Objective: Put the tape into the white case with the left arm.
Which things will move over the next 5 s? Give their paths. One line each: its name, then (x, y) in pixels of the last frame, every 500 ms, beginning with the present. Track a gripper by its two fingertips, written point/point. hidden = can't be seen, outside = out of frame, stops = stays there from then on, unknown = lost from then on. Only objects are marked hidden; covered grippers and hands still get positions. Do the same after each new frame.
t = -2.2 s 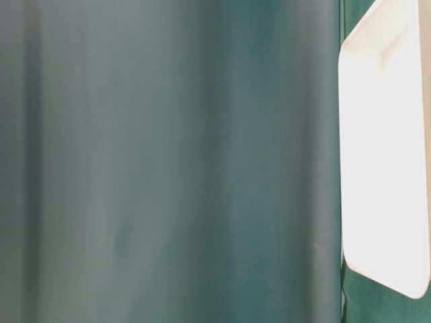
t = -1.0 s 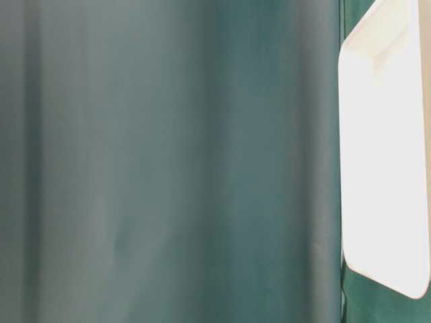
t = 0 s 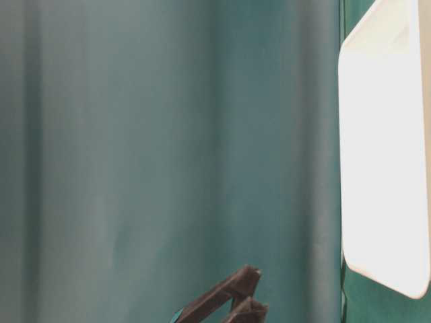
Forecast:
black and teal gripper: (259, 271)/(267, 307) outside outside outside outside (374, 282)/(406, 299) (386, 204)/(423, 224) (404, 159)/(430, 165) outside outside outside

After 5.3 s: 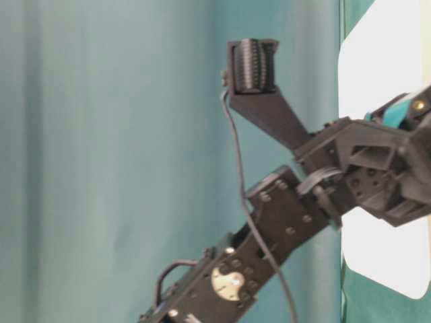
black tape roll: hidden (379, 63) (365, 54) (377, 48) (399, 49) (402, 55) stops
black and teal gripper: outside (391, 46)/(403, 47) (377, 39)/(386, 39) (391, 32)/(399, 31) (391, 40)/(411, 32) (375, 62)/(387, 62) (320, 148)/(348, 151) (301, 222)/(330, 236) (292, 275)/(316, 295) (283, 308)/(300, 322) (286, 312)/(303, 322)

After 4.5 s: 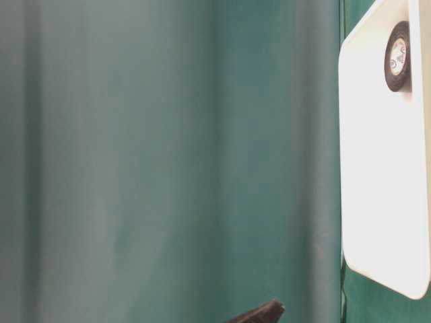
white tape roll: hidden hidden hidden hidden hidden hidden hidden hidden (428, 304) (381, 238) (356, 171)
black and teal gripper: (283, 308)/(300, 322) (286, 312)/(303, 322) outside outside outside outside outside outside (421, 296)/(430, 322) (363, 223)/(378, 232) (340, 166)/(354, 166)

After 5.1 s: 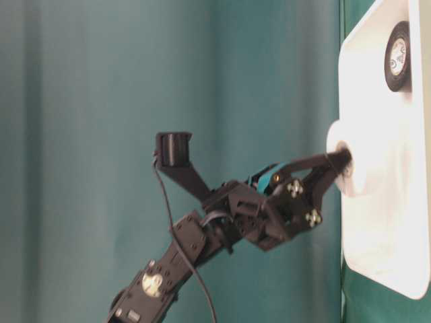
white tape roll: (352, 158) (352, 147) (371, 142) (385, 139) stops
black and teal gripper: (337, 155)/(351, 155) (337, 147)/(348, 145) (339, 155)/(355, 153) (327, 180)/(349, 179) (315, 215)/(340, 221) (308, 263)/(330, 281) outside outside outside outside (399, 275)/(426, 320)

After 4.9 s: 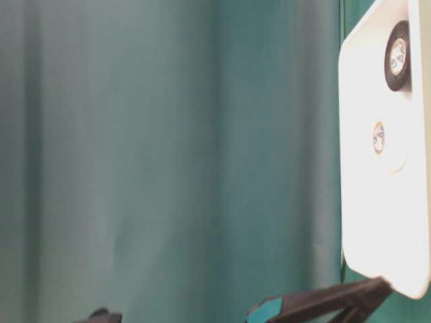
yellow tape roll: hidden hidden hidden hidden hidden hidden hidden hidden hidden (429, 168) (396, 149)
black and teal gripper: (391, 285)/(424, 322) (430, 237)/(430, 310) outside outside outside outside outside outside outside (429, 162)/(430, 187) (367, 131)/(387, 140)

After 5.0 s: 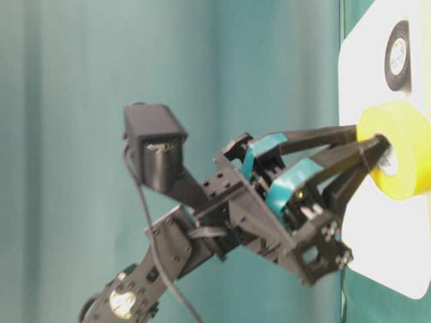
yellow tape roll: (397, 150) (384, 129) (385, 128) (395, 127) (406, 126) (410, 125) stops
black and teal gripper: (367, 132)/(388, 141) (357, 118)/(375, 123) (357, 120)/(376, 124) (347, 122)/(376, 128) (338, 124)/(377, 132) (319, 156)/(356, 163) (295, 215)/(324, 233) (302, 292)/(325, 322) outside outside outside

